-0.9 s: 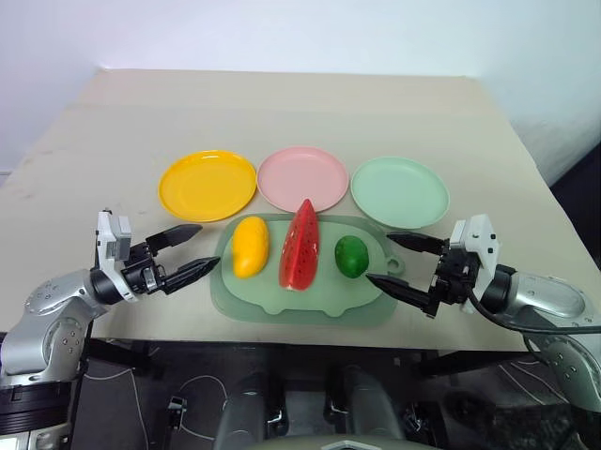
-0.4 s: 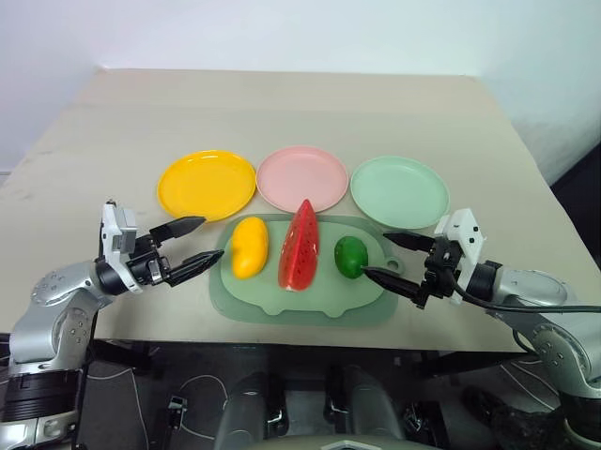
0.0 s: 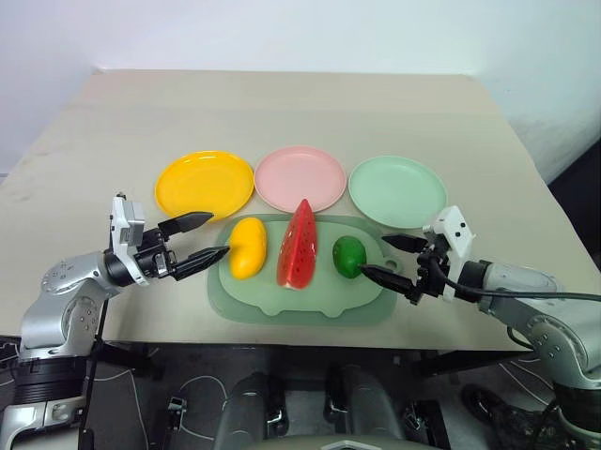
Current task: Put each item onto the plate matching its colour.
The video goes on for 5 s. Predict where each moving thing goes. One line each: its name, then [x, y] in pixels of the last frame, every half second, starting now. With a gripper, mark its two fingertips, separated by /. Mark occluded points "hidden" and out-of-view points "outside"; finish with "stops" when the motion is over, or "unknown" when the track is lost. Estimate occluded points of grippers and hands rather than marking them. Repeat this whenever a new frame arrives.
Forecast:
green lime: [351, 257] [348, 255] [353, 249] [368, 196] [385, 180] [389, 182] [390, 183] hidden hidden [390, 183] hidden
red watermelon slice: [298, 247] [298, 247] [298, 247] [296, 246] [291, 246] [290, 246] [290, 246] [291, 246] [293, 247] [300, 247] [299, 211]
left gripper: [214, 215]/[230, 247] [222, 218]/[239, 252] [224, 221]/[242, 254] [218, 222]/[237, 254] [211, 223]/[231, 255] [209, 222]/[230, 254] [209, 221]/[231, 252] [210, 220]/[232, 252] [213, 218]/[234, 249] [217, 216]/[239, 247] [219, 217]/[241, 248]
right gripper: [381, 237]/[358, 266] [358, 239]/[333, 266] [355, 235]/[333, 257] [365, 184]/[343, 205] [380, 170]/[363, 187] [385, 171]/[369, 190] [391, 160]/[364, 177] [338, 194]/[314, 205] [313, 214]/[294, 230] [302, 229]/[287, 247] [303, 199]/[288, 215]

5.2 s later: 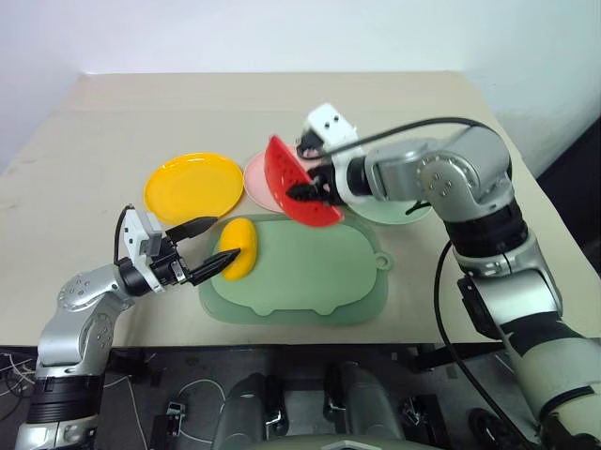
green lime: hidden hidden [386, 182] hidden [384, 182] [389, 183] [392, 183] [395, 184] stops
red watermelon slice: [296, 187] [285, 167] [280, 176] [278, 173] [276, 174] [285, 175] [291, 174] stops
yellow mango: [238, 248] [238, 248] [235, 250] [233, 250] [234, 250] [240, 249] [239, 240] [233, 230] [227, 219] [192, 160] [195, 179]
left gripper: [218, 218]/[240, 249] [211, 225]/[234, 254] [208, 228]/[233, 258] [202, 232]/[226, 261] [200, 226]/[224, 252] [216, 233]/[242, 246] [221, 229]/[249, 239] [216, 223]/[244, 233] [210, 217]/[239, 227] [181, 163]/[207, 167] [188, 185]/[212, 190]
right gripper: [301, 177]/[285, 192] [290, 159]/[278, 171] [284, 164]/[270, 174] [291, 149]/[269, 152] [326, 150]/[300, 173] [345, 181]/[323, 213] [346, 189]/[325, 227] [345, 195]/[323, 235] [343, 202]/[321, 242] [332, 203]/[312, 245] [332, 196]/[310, 235]

